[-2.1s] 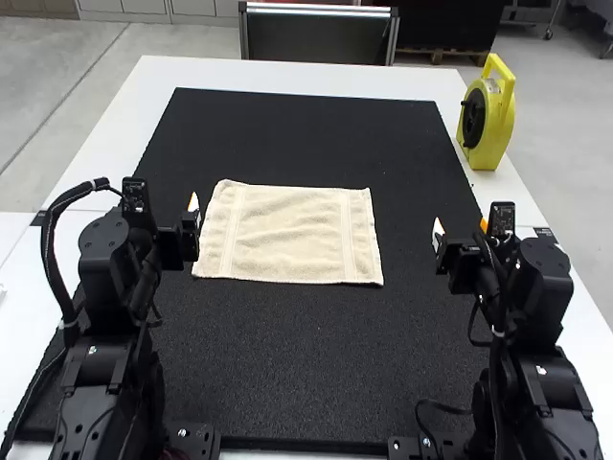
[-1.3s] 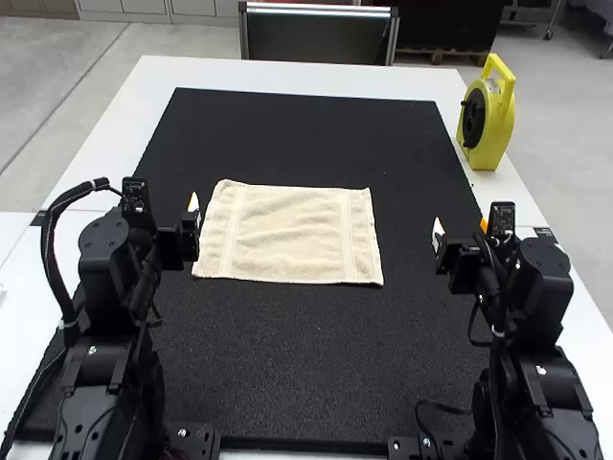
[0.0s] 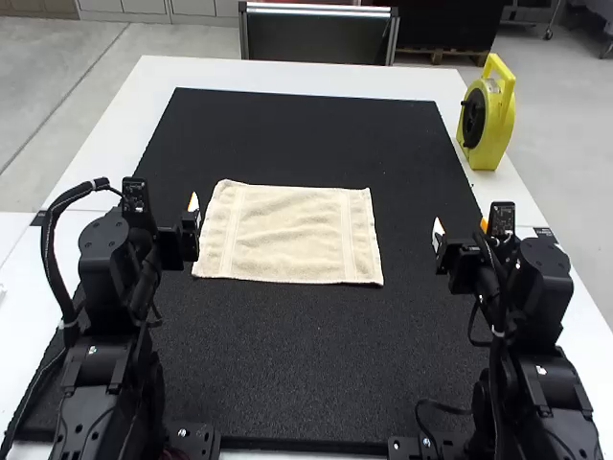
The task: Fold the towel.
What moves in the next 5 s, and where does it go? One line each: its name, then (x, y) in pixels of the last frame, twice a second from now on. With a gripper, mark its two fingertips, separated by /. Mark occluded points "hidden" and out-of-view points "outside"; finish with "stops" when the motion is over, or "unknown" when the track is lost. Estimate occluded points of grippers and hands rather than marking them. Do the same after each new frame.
robot's left gripper: (146, 197)/(194, 195) (146, 197)/(194, 195) (144, 184)/(194, 191) (144, 183)/(194, 191) (147, 192)/(196, 199) (147, 192)/(196, 199) (146, 190)/(195, 198) (135, 163)/(188, 171) (133, 150)/(186, 157) (133, 126)/(183, 131) (137, 155)/(186, 158)
robot's right gripper: (438, 224)/(483, 218) (438, 224)/(483, 218) (439, 223)/(485, 212) (452, 223)/(501, 213) (457, 226)/(505, 218) (457, 226)/(505, 219) (457, 225)/(505, 218) (468, 206)/(519, 201) (475, 186)/(528, 184) (483, 150)/(535, 150) (472, 169)/(516, 175)

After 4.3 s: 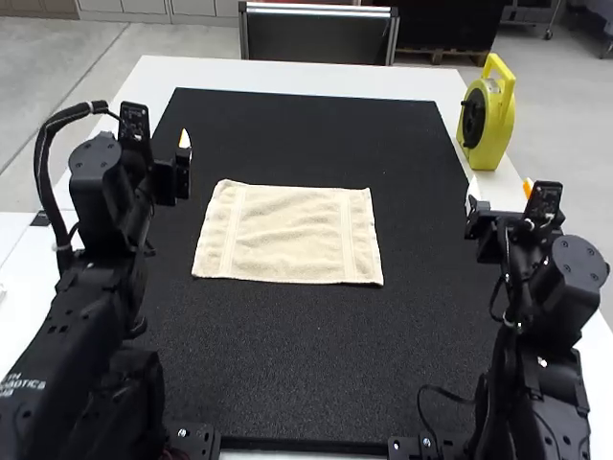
robot's left gripper: (131, 124)/(183, 130) (133, 142)/(184, 146) (141, 156)/(188, 159) (153, 181)/(196, 182) (158, 179)/(198, 176) (170, 194)/(209, 194) (174, 178)/(210, 180) (178, 178)/(215, 183) (178, 171)/(213, 175) (181, 183)/(214, 188) (183, 180)/(216, 184)
robot's right gripper: (475, 180)/(527, 179) (479, 149)/(527, 152) (456, 185)/(496, 191) (437, 206)/(474, 212) (429, 224)/(464, 227) (406, 211)/(439, 206) (395, 202)/(427, 197) (390, 201)/(420, 197) (385, 201)/(413, 198) (379, 202)/(406, 199) (370, 195)/(396, 191)

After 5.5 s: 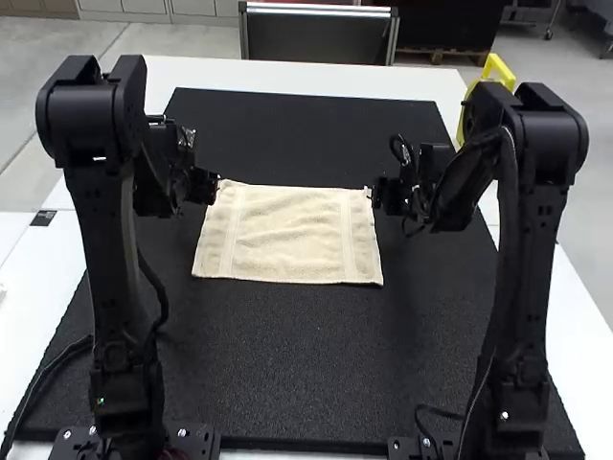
robot's left gripper: (185, 167)/(217, 172) (188, 171)/(219, 176) (190, 167)/(221, 171) (197, 173)/(227, 178) (198, 177)/(228, 181) (199, 170)/(228, 174) (203, 181)/(226, 184) (209, 180)/(222, 182) (217, 177)/(217, 177) (214, 178)/(214, 178) (212, 170)/(212, 170)
robot's right gripper: (368, 188)/(394, 185) (366, 184)/(391, 181) (364, 183)/(389, 180) (358, 181)/(383, 178) (357, 187)/(381, 184) (356, 186)/(380, 183) (359, 187)/(377, 185) (366, 187)/(372, 187) (368, 186)/(368, 186) (369, 188)/(369, 188) (370, 191)/(370, 191)

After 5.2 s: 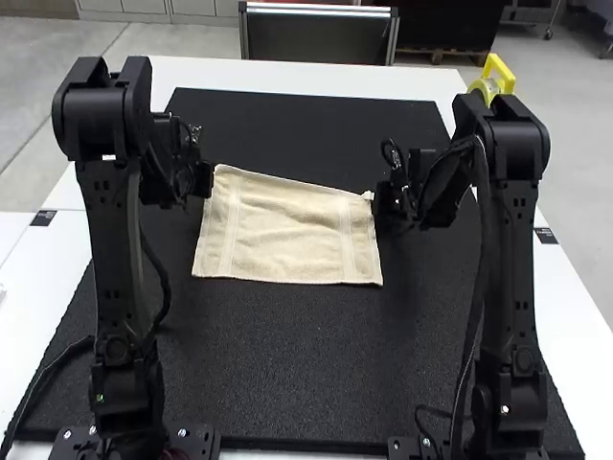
beige towel: (286, 228) (287, 226) (288, 224) (288, 222) (287, 221) (287, 221) (287, 224) (287, 230) (287, 233) (288, 238) (288, 244)
robot's left gripper: (212, 168)/(212, 168) (212, 173)/(212, 173) (211, 164)/(211, 164) (211, 162)/(211, 162) (201, 163)/(201, 163) (199, 158)/(199, 158) (198, 166)/(198, 166) (198, 173)/(198, 173) (196, 186)/(196, 186) (195, 194)/(195, 194) (196, 206)/(196, 206)
robot's right gripper: (370, 191)/(370, 191) (371, 172)/(371, 172) (373, 173)/(373, 173) (380, 171)/(380, 171) (380, 165)/(380, 165) (382, 169)/(382, 169) (383, 177)/(383, 177) (384, 184)/(384, 184) (385, 196)/(385, 196) (385, 208)/(385, 208) (386, 218)/(386, 218)

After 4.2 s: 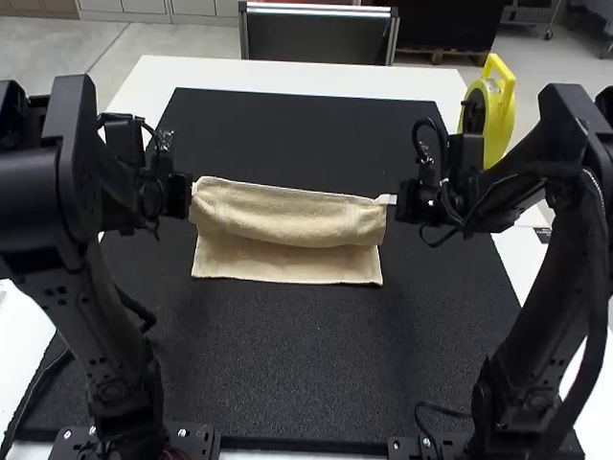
beige towel: (287, 234) (288, 240) (288, 247) (288, 252) (288, 254) stops
robot's left gripper: (194, 184)/(194, 184) (195, 197)/(195, 197) (196, 208)/(196, 208) (196, 219)/(196, 219) (194, 226)/(194, 226) (193, 222)/(193, 222) (186, 228)/(197, 230) (169, 223)/(205, 229) (165, 231)/(201, 236) stops
robot's right gripper: (385, 197)/(385, 197) (386, 209)/(386, 209) (386, 218)/(386, 218) (386, 223)/(386, 223) (387, 225)/(387, 225) (385, 232)/(385, 232) (382, 234)/(391, 233) (378, 229)/(398, 227) (382, 219)/(405, 222) (375, 228)/(398, 231) (373, 242)/(399, 244)

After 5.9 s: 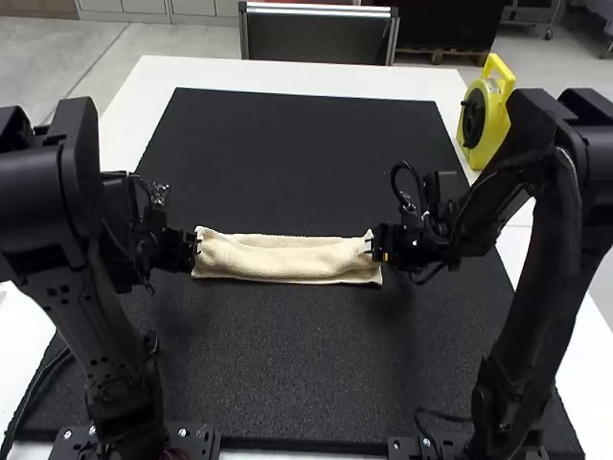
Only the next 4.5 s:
beige towel: (286, 258) (285, 258) (284, 257) (284, 256) (282, 251) (275, 249) (269, 246) (263, 244) (259, 244) (254, 243)
robot's left gripper: (165, 229)/(201, 234) (165, 229)/(201, 234) (165, 230)/(201, 235) (165, 230)/(201, 235) (164, 231)/(201, 235) (150, 235)/(187, 236) (130, 231)/(170, 230) (126, 233)/(167, 231) (117, 234)/(159, 230) (110, 237)/(153, 232)
robot's right gripper: (362, 250)/(387, 251) (357, 251)/(374, 252) (363, 248)/(364, 248) (363, 245)/(363, 245) (350, 225)/(350, 225) (327, 218)/(328, 218) (314, 219)/(314, 219) (298, 209)/(298, 209) (283, 214)/(283, 214) (271, 212)/(271, 212)

